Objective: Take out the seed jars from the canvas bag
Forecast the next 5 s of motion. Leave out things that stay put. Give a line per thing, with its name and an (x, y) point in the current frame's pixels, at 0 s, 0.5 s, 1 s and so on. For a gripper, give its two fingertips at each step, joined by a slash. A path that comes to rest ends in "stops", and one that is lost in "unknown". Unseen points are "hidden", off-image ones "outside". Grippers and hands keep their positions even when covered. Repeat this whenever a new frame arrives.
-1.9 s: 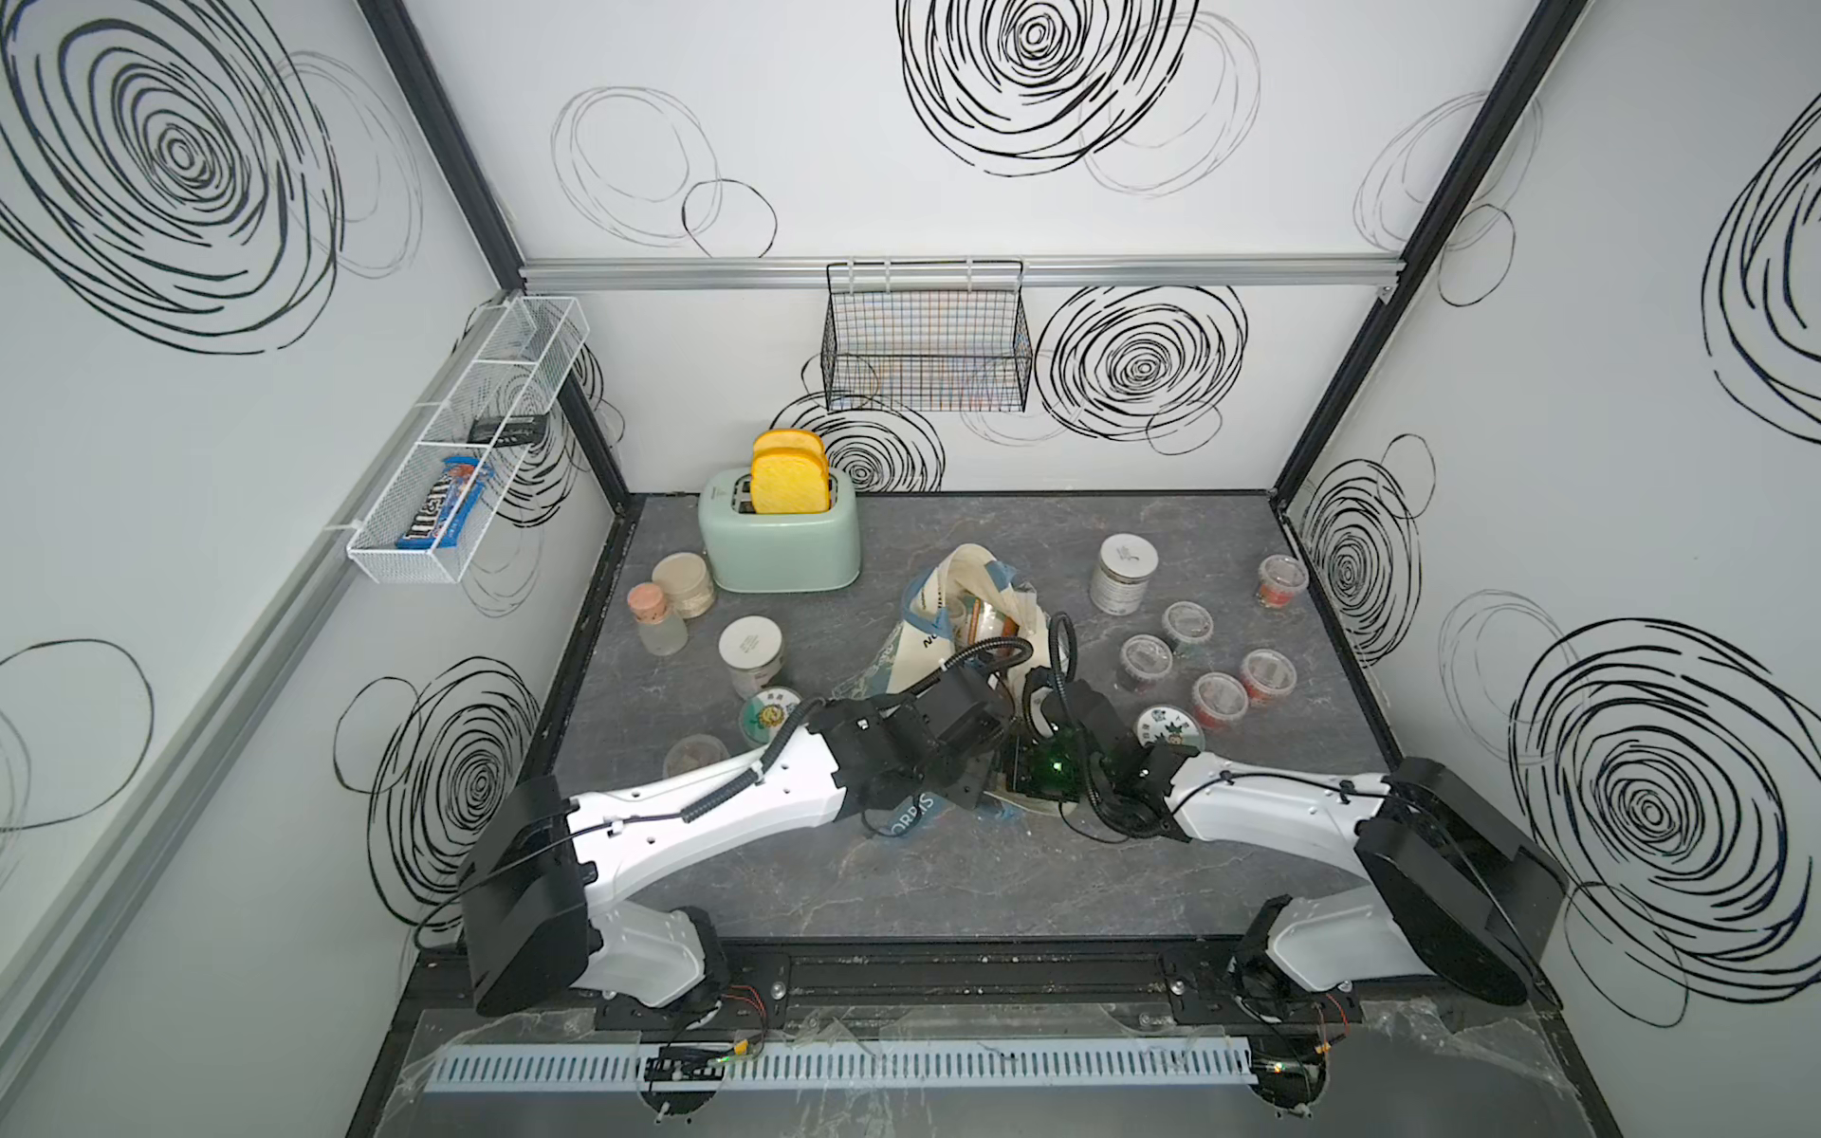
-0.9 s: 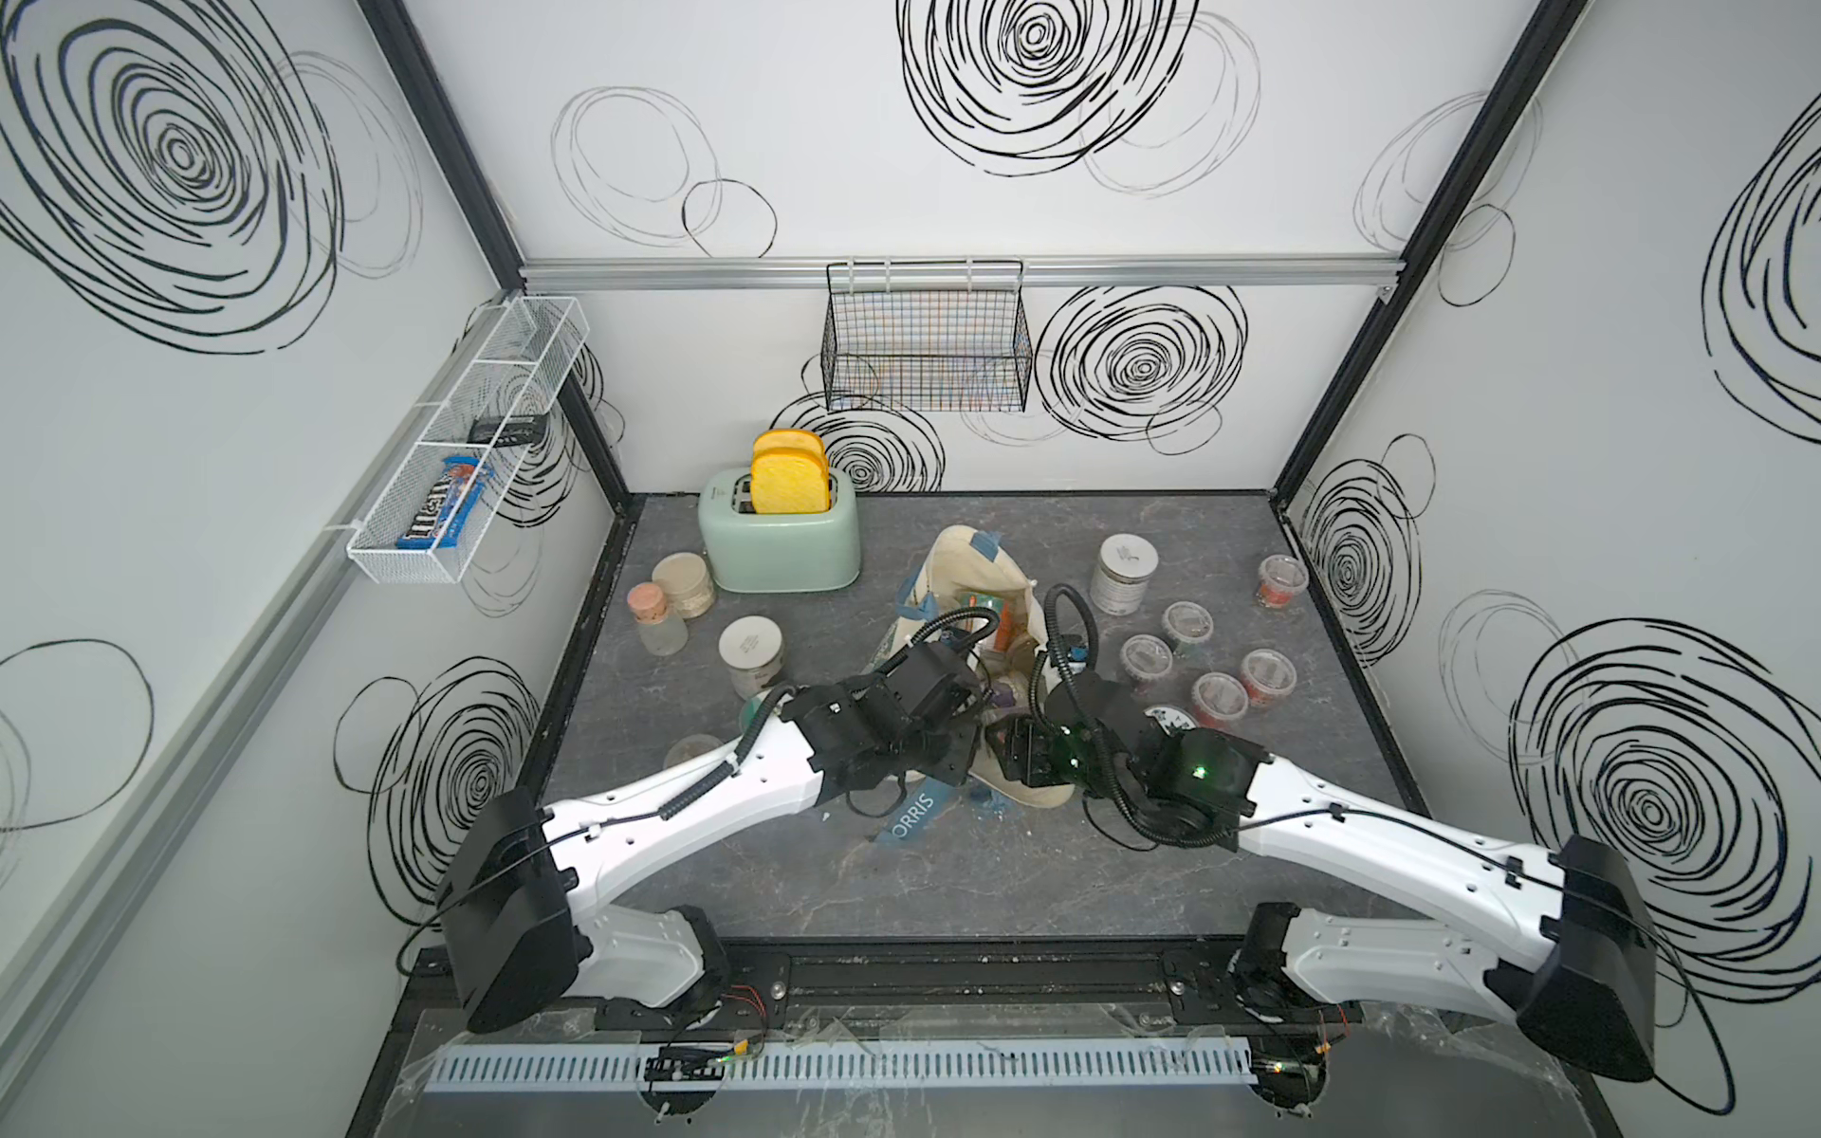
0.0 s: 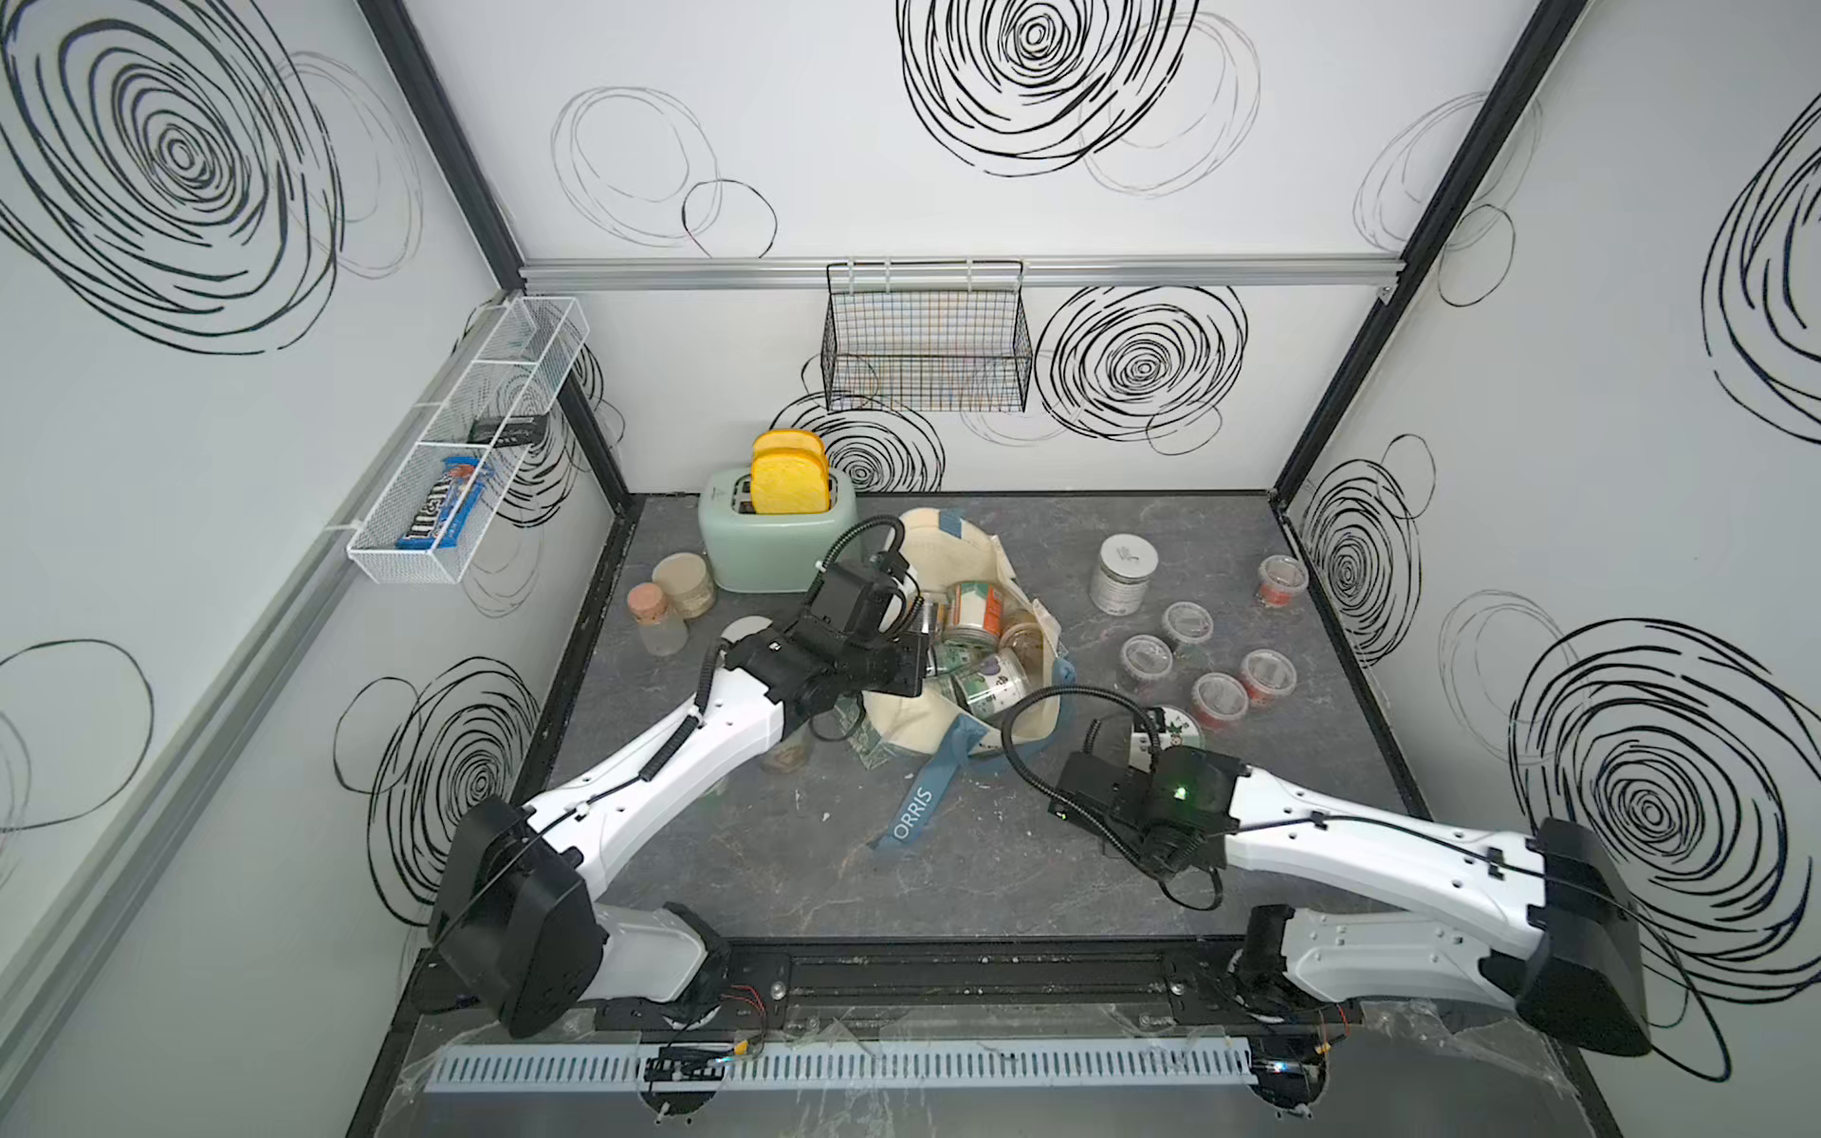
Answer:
robot's left gripper: (926, 651)/(927, 651) (923, 655)/(924, 655) (922, 656)/(923, 656) (918, 656)/(920, 656) (916, 657)/(917, 657) (918, 661)/(919, 662) (935, 682)/(936, 682) (953, 736)/(954, 737) (955, 739)/(956, 740) (954, 739)/(955, 740) (939, 727)/(940, 727)
robot's right gripper: (1118, 818)/(1179, 821) (1135, 831)/(1190, 825) (1125, 831)/(1176, 813) (1080, 838)/(1141, 811) (1054, 819)/(1128, 802) (1048, 829)/(1108, 821) (1065, 822)/(1114, 823) (1069, 803)/(1122, 809) (973, 736)/(1016, 764) (963, 706)/(1005, 763) (963, 687)/(1000, 746)

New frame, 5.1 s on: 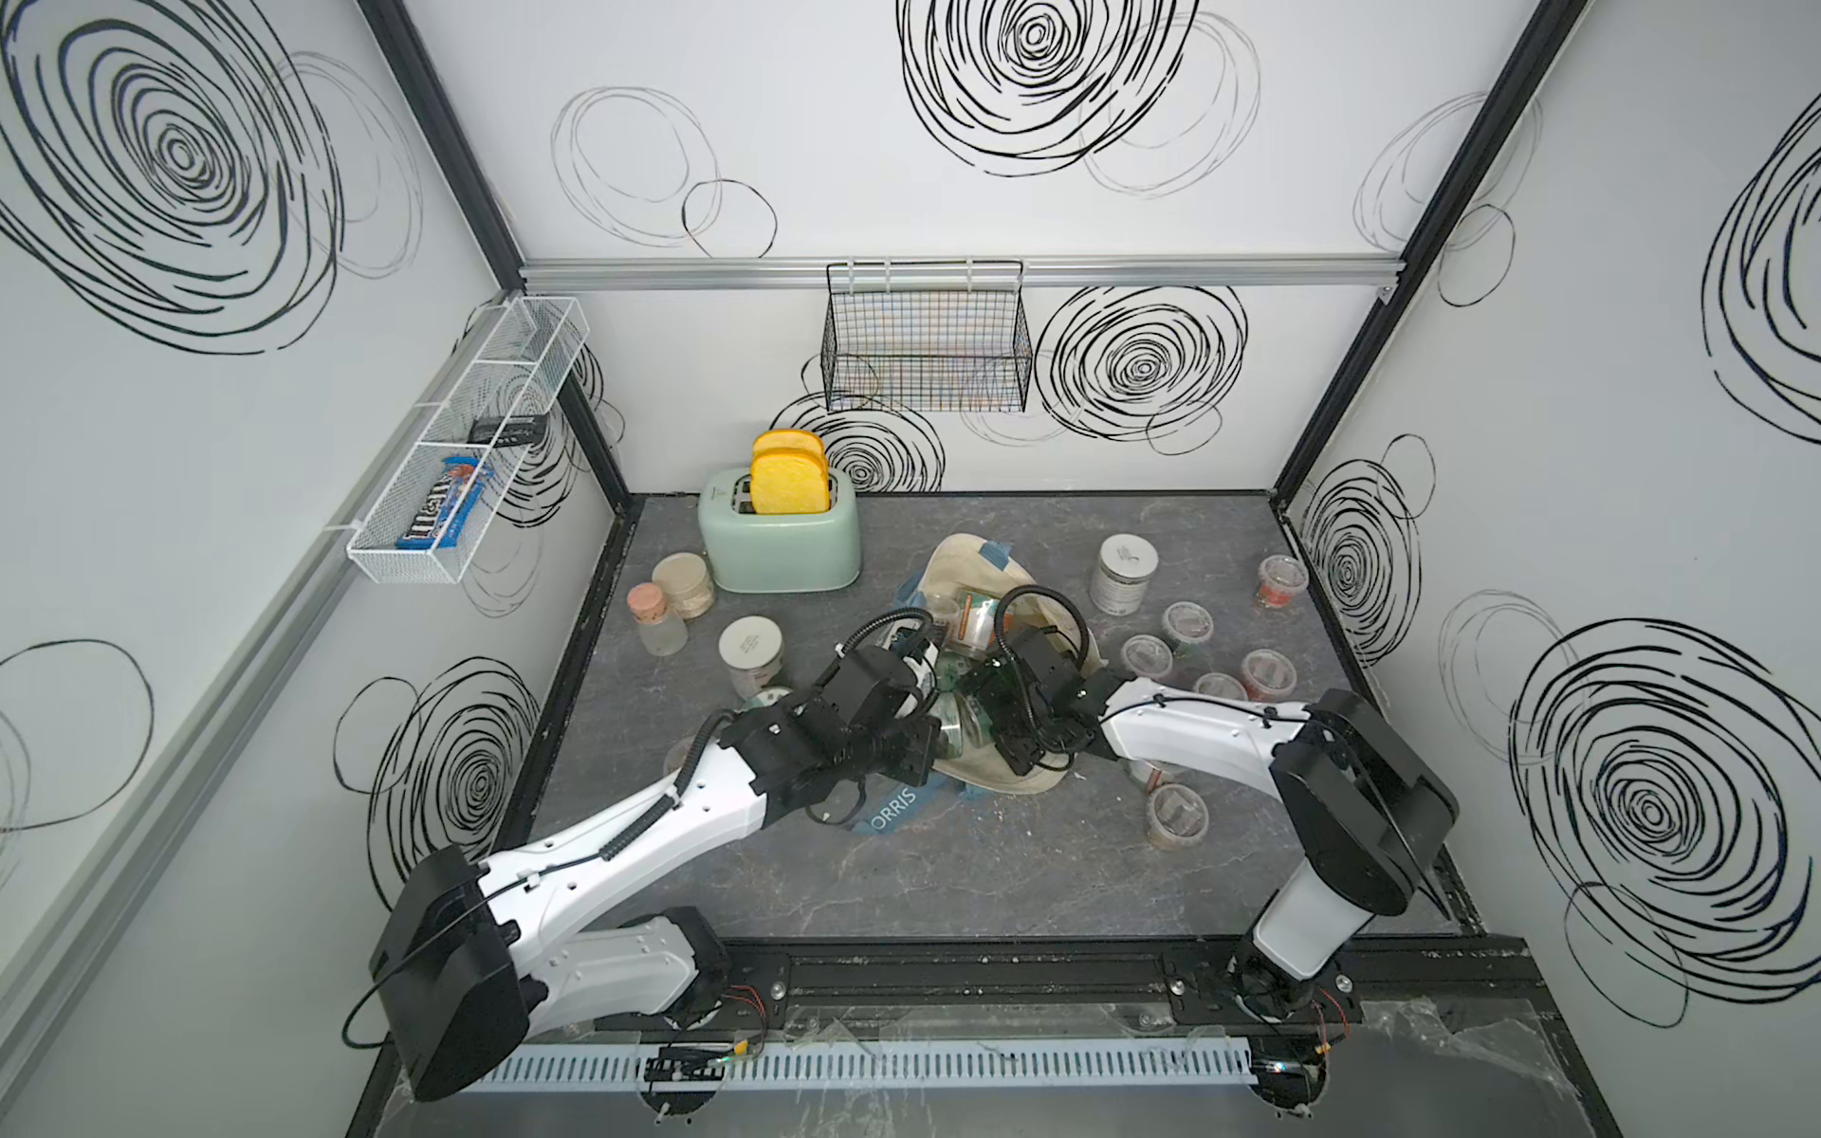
seed jar with purple flower lid: (993, 700) (993, 697) (992, 691) (1011, 744) (1052, 769) (1108, 775) (1096, 774) (1086, 798) (1061, 805) stops
large clear seed jar with white lid: (936, 731) (933, 728) (924, 722) (912, 708) stops
robot's left gripper: (937, 728)/(939, 729) (931, 729)/(932, 729) (924, 720)/(925, 720) (905, 698)/(906, 698) (896, 679)/(897, 679) stops
robot's right gripper: (962, 684)/(1000, 743) (956, 683)/(993, 733) (954, 655)/(1002, 687) (963, 745)/(1023, 730) (1022, 831)/(1087, 810) (1087, 804)/(1151, 804) (1060, 796)/(1124, 795) (1042, 824)/(1117, 817) (1021, 824)/(1099, 814) (1011, 830)/(1060, 808) (967, 822)/(1019, 804)

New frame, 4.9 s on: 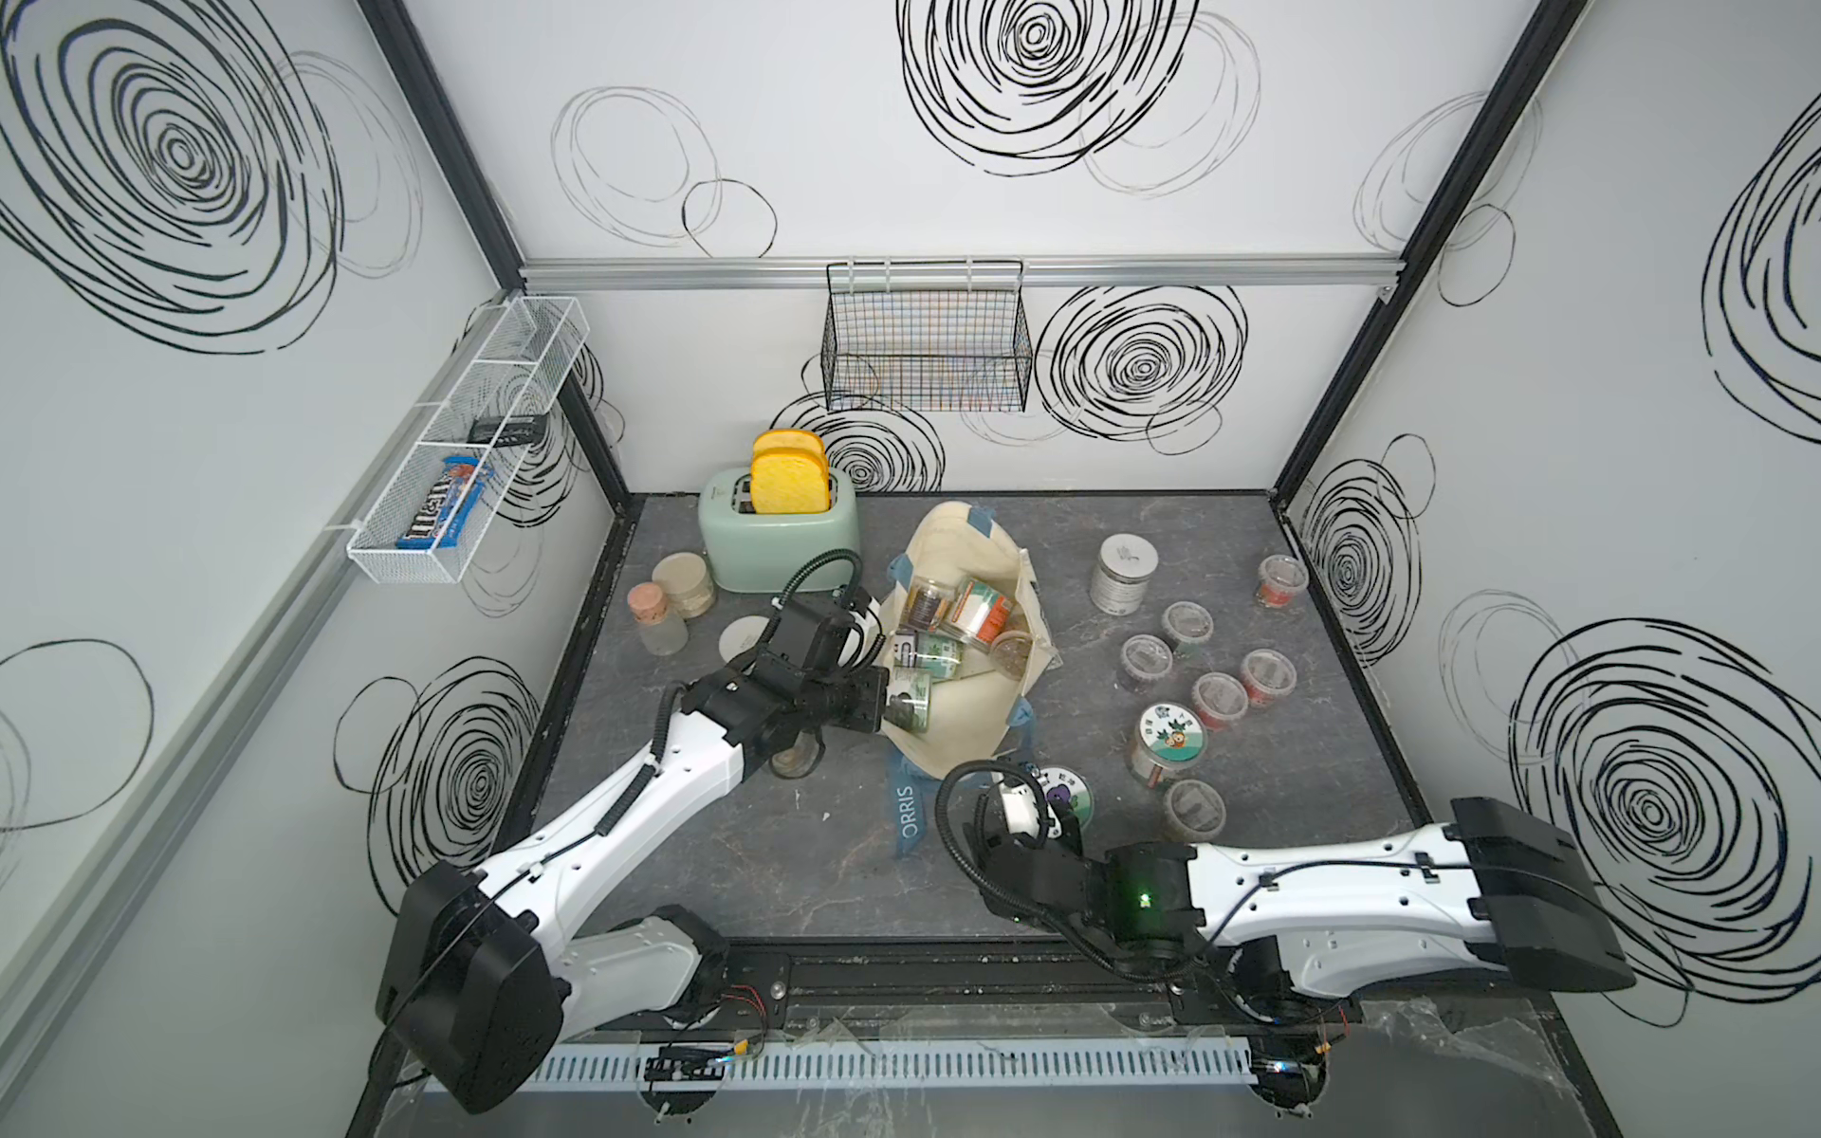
seed jar with purple flower lid: (1056, 805) (1093, 794) stops
robot's right gripper: (966, 827)/(1017, 806) (999, 809)/(1051, 801) (983, 793)/(1038, 785) (1028, 705)/(1077, 702) (998, 623)/(1043, 622) (966, 626)/(1010, 626) (915, 668)/(960, 664) (921, 692)/(964, 686) (921, 695)/(960, 673) (874, 720)/(915, 682) (888, 716)/(925, 671)

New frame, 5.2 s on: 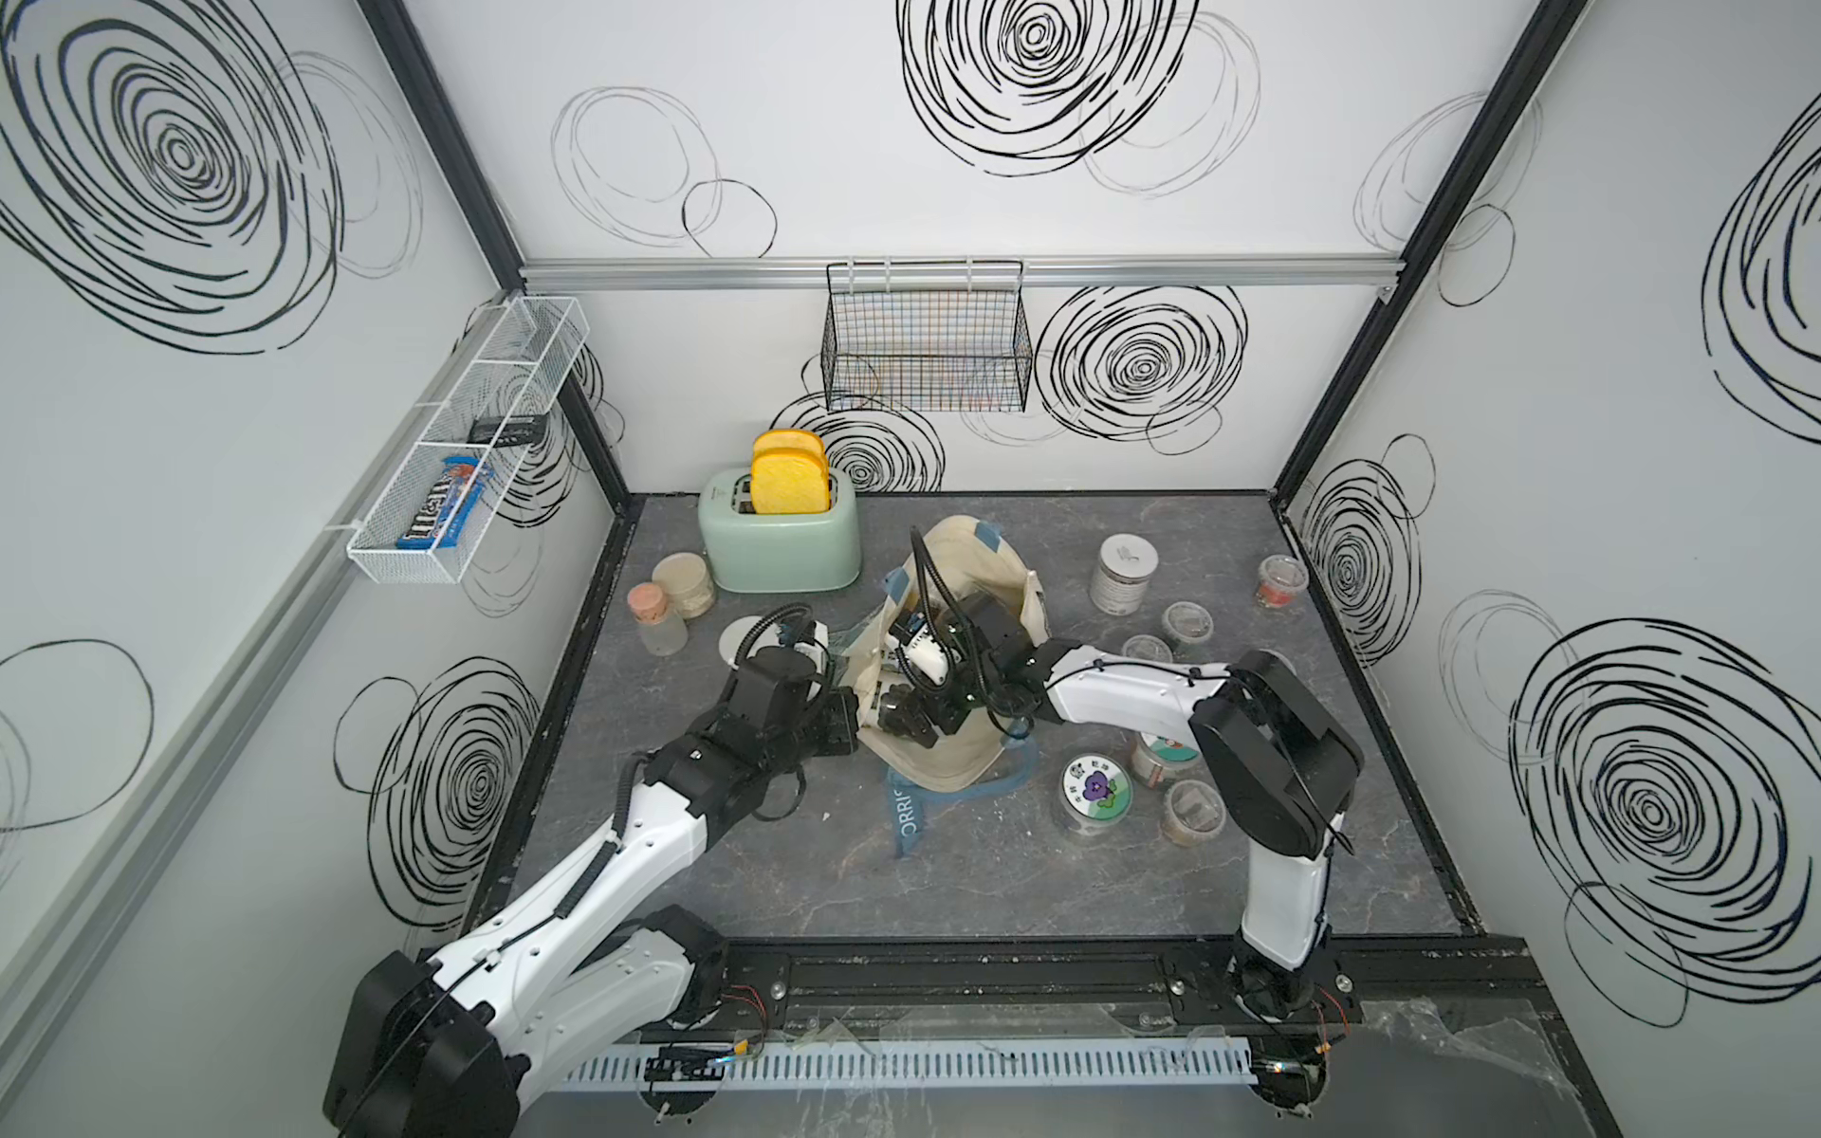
cream canvas bag with blue straps: (947, 654) (946, 655) (945, 657) (942, 655) (945, 646) (944, 622) stops
large clear seed jar with white lid: (905, 711) (905, 713) (905, 717) (926, 704) (967, 674) (969, 652) (959, 653) (949, 659) (942, 661) (917, 656) (826, 629)
robot's left gripper: (859, 697)/(860, 697) (855, 694)/(856, 694) (855, 693)/(857, 692) (852, 684)/(853, 683) (837, 667)/(895, 661) (879, 648)/(915, 648) (916, 669)/(924, 665) (917, 667)/(919, 663) (908, 660)/(914, 656) (889, 653)/(902, 645) (807, 636)/(835, 619)
robot's right gripper: (888, 725)/(923, 679) (869, 731)/(906, 683) (877, 735)/(915, 691) (922, 725)/(963, 690) (967, 689)/(1004, 662) (981, 669)/(1002, 640) (978, 678)/(983, 645) (955, 680)/(961, 647) (947, 687)/(957, 649) (945, 677)/(961, 642) (969, 655)/(994, 632)

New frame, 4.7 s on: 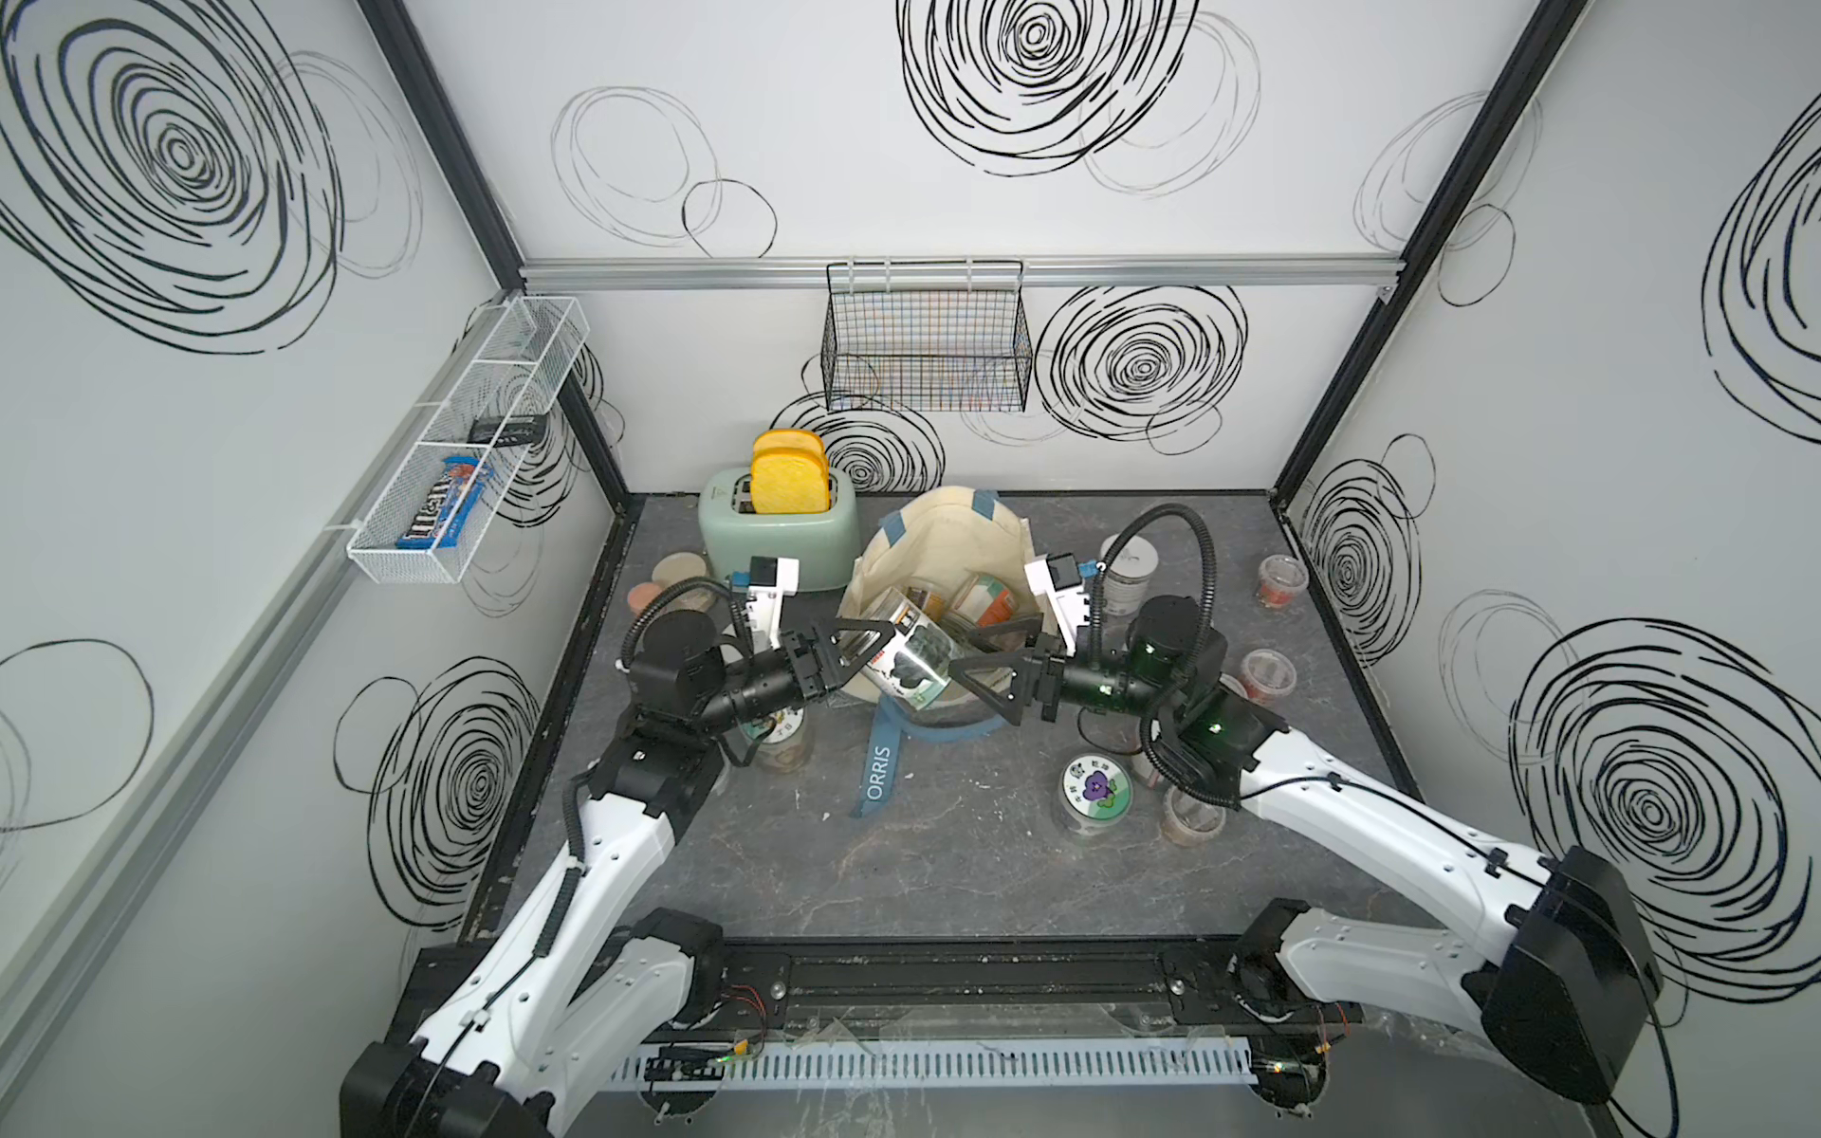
cream canvas bag with blue straps: (942, 612) (942, 612) (942, 612) (942, 612) (942, 612) (942, 612) (941, 614) (941, 633) (944, 654) (947, 646) (946, 632)
large clear seed jar with white lid: (905, 652) (774, 615) (657, 630) (633, 659) (624, 683) (626, 691) hidden (626, 691) stops
robot's left gripper: (874, 649)/(889, 639) (750, 620)/(787, 598) (617, 657)/(663, 611) (588, 690)/(631, 639) (598, 712)/(642, 655) (602, 663)/(651, 608) (719, 530)/(787, 509) (827, 552)/(893, 558) (892, 613)/(907, 616) stops
robot's right gripper: (950, 666)/(969, 636) (989, 654)/(1014, 631) (1011, 681)/(1036, 661) (1025, 694)/(1048, 677) (1022, 700)/(1045, 686) (1020, 692)/(1042, 680) (976, 599)/(1010, 595) (919, 681)/(962, 671) (954, 716)/(998, 711) (933, 629)/(970, 632) (924, 595)/(960, 604)

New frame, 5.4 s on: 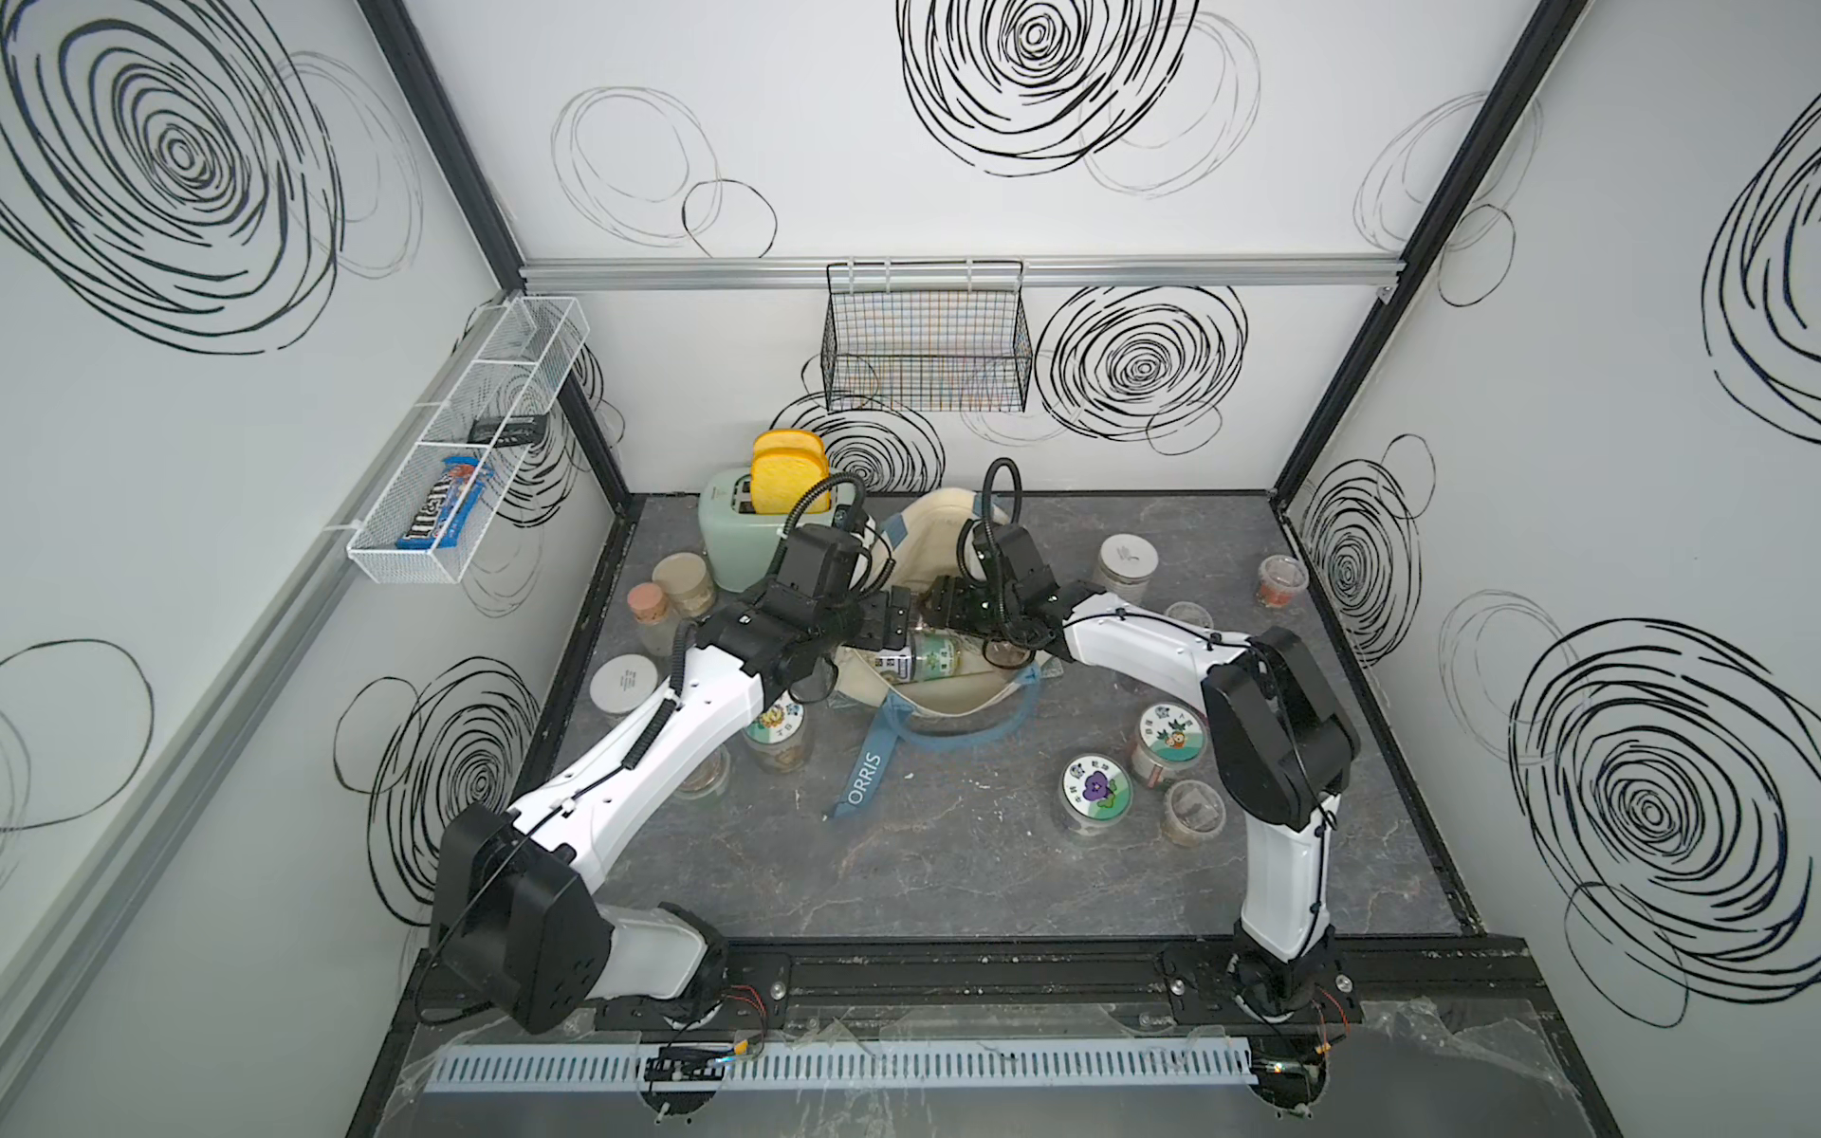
small clear jar of dark seeds: (933, 606) (933, 606) (933, 606) hidden hidden hidden hidden (955, 581) (969, 650) (901, 730) (822, 788)
robot's left gripper: (848, 591)/(912, 602) (838, 562)/(898, 568) (890, 596)/(892, 597) (890, 604)/(893, 605) (891, 601)/(894, 602) (891, 600)/(894, 601) (888, 603)/(890, 603) (878, 591)/(881, 591) (852, 554)/(855, 554) (857, 532)/(860, 533) (850, 530)/(853, 530)
robot's right gripper: (921, 602)/(957, 612) (920, 604)/(956, 615) (914, 606)/(953, 618) (904, 592)/(951, 606) (893, 598)/(938, 611) (885, 605)/(932, 615) (902, 614)/(942, 622) (928, 561)/(966, 569) (939, 638)/(977, 621) (885, 796)/(920, 760) (795, 803)/(828, 764)

